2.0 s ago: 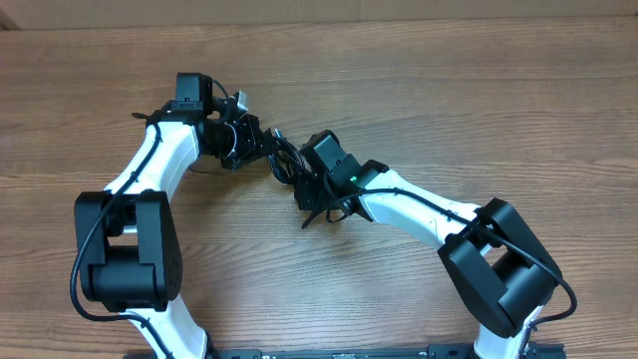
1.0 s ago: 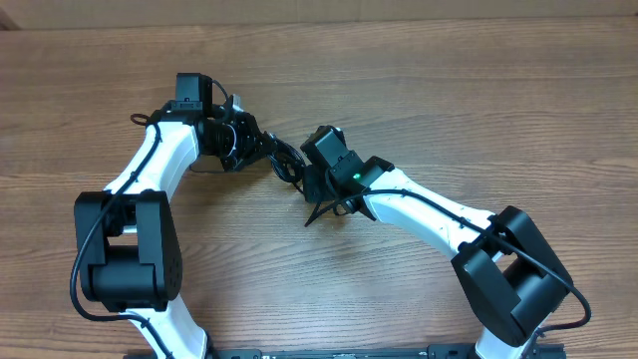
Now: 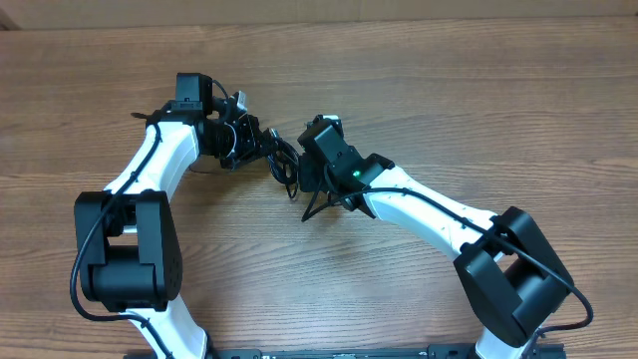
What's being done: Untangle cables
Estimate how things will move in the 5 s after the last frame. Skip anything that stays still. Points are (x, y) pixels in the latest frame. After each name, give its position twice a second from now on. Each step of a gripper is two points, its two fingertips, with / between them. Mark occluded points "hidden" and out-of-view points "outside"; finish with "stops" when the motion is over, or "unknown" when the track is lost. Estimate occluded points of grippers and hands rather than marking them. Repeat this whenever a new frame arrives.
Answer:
black cable bundle: (284, 163) (284, 162) (287, 163) (285, 160) (286, 152) (286, 147) (283, 144) (283, 146) (285, 148) (293, 147) (295, 147)
robot's left gripper: (275, 147)/(275, 147) (276, 147)/(276, 147) (278, 147)/(278, 146) (276, 146)/(276, 146) (271, 141)/(271, 141) (268, 139)/(268, 139) (260, 136)/(260, 136) (259, 135)/(260, 135) (273, 138)/(273, 138) (277, 137)/(277, 137) (278, 135)/(278, 135)
robot's right gripper: (306, 177)/(318, 175) (301, 178)/(313, 176) (315, 187)/(323, 186) (321, 184)/(328, 184) (340, 169)/(349, 170) (348, 157)/(360, 159) (395, 155)/(411, 159) (425, 156)/(448, 163) (381, 147)/(411, 152) (337, 181)/(365, 178) (302, 190)/(328, 183)

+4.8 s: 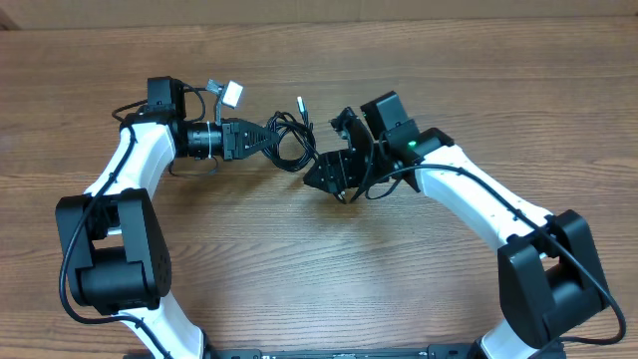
black cable bundle: (295, 147) (294, 147) (294, 149) (299, 146) (304, 144) (296, 166) (292, 173) (289, 173) (288, 174) (296, 177) (300, 162)
robot's left gripper: (278, 136)/(278, 136) (278, 135)/(278, 135) (279, 135)/(279, 135) (284, 137)/(284, 137) (295, 141)/(295, 141) (296, 151)/(307, 156) (266, 146)/(298, 140) (241, 166)/(265, 158) (255, 154)/(255, 154) (273, 147)/(274, 147) (288, 137)/(288, 137)
robot's right gripper: (309, 190)/(337, 183) (310, 189)/(320, 186) (316, 190)/(316, 190) (302, 159)/(303, 159) (314, 158)/(315, 158) (321, 173)/(343, 176) (351, 181)/(380, 187) (367, 182)/(404, 192) (352, 192)/(396, 200) (328, 182)/(356, 183) (305, 182)/(339, 181)

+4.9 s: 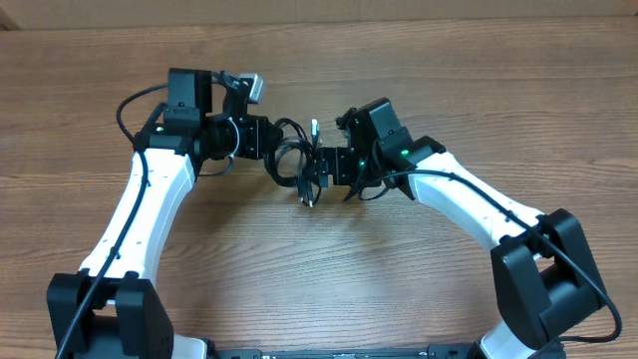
black cable bundle: (294, 161) (323, 168) (351, 175) (357, 177) (358, 177) (354, 177) (343, 173) (331, 168) (325, 175) (308, 187) (308, 195)
robot's left gripper: (282, 134)/(282, 134) (305, 139)/(305, 139) (279, 123)/(279, 123) (269, 143)/(291, 140) (319, 135)/(338, 135) (333, 145)/(338, 145) (339, 133)/(339, 133) (337, 135)/(337, 135) (334, 146)/(334, 146) (313, 155)/(313, 155) (309, 147)/(309, 147)
robot's right gripper: (306, 183)/(342, 181) (325, 176)/(358, 179) (379, 176)/(415, 187) (366, 180)/(406, 192) (383, 179)/(425, 197) (384, 186)/(427, 203) (367, 190)/(408, 201) (347, 187)/(379, 196) (350, 192)/(382, 202) (368, 200)/(406, 212) (375, 201)/(417, 211)

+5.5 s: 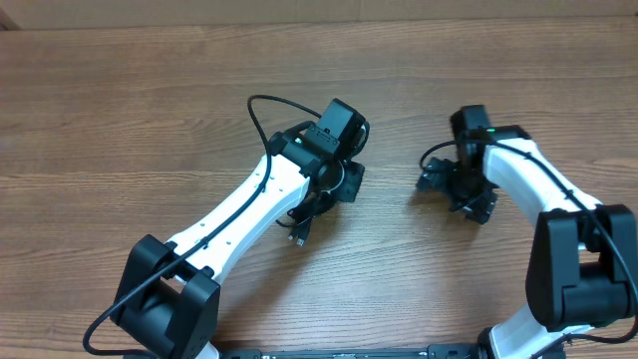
black cable bundle: (313, 201) (332, 219) (339, 225) (331, 200) (322, 175) (317, 163) stops
robot's left gripper: (340, 182)/(349, 185) (341, 189)/(364, 196) (314, 220)/(334, 221) (318, 220)/(319, 220) (308, 162)/(308, 162) (291, 146)/(303, 155) (290, 148)/(298, 152) (291, 153)/(300, 155) (288, 153)/(300, 154) (281, 147)/(289, 147) (283, 149)/(293, 149)
robot's right gripper: (429, 202)/(474, 221) (436, 202)/(481, 222) (424, 204)/(468, 222) (417, 204)/(461, 221) (384, 182)/(408, 191) (359, 184)/(382, 185) (356, 186)/(385, 189) (357, 187)/(387, 190) stops

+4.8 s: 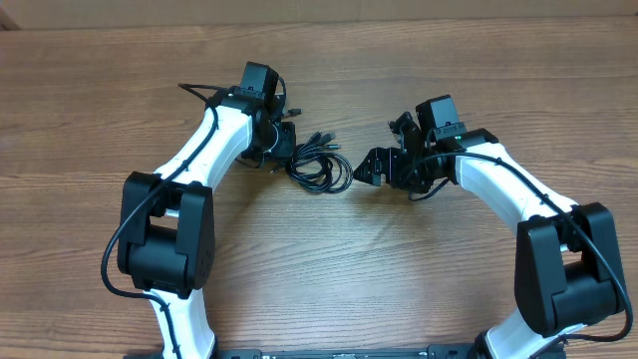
robot's left gripper: (280, 153)/(290, 152) (291, 152)/(300, 152) (289, 152)/(290, 152) (285, 152)/(292, 152) (288, 154)/(289, 154) (290, 154)/(291, 154) (302, 154)/(302, 154) stops
robot's right gripper: (359, 187)/(391, 190) (358, 186)/(391, 189) (359, 186)/(391, 189) (358, 186)/(391, 189) (358, 185)/(391, 188) (354, 183)/(380, 184) (346, 182)/(368, 182) (340, 184)/(362, 183) (345, 187)/(355, 188) (342, 188)/(352, 189) (342, 193)/(342, 193)

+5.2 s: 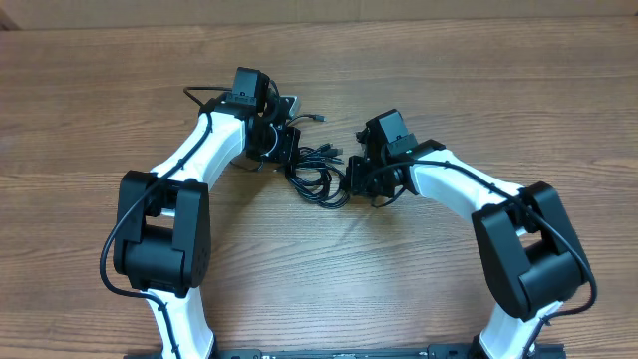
black cable bundle: (315, 173) (319, 162) (310, 155) (311, 147) (310, 145) (312, 159) (315, 167) (316, 169) stops
robot's left gripper: (296, 153)/(296, 153) (296, 151)/(296, 151) (283, 145)/(283, 145) (288, 144)/(288, 144) (289, 144)/(289, 144) (288, 144)/(288, 144) (288, 144)/(288, 144) (300, 148)/(300, 148) stops
robot's right gripper: (347, 197)/(347, 197) (351, 176)/(351, 176) (343, 161)/(343, 161) (351, 148)/(351, 148) (337, 147)/(337, 147) (389, 171)/(391, 171) (396, 189)/(400, 191) (357, 171)/(373, 171) (345, 177)/(360, 175) (334, 175)/(349, 172) (333, 172)/(348, 167)

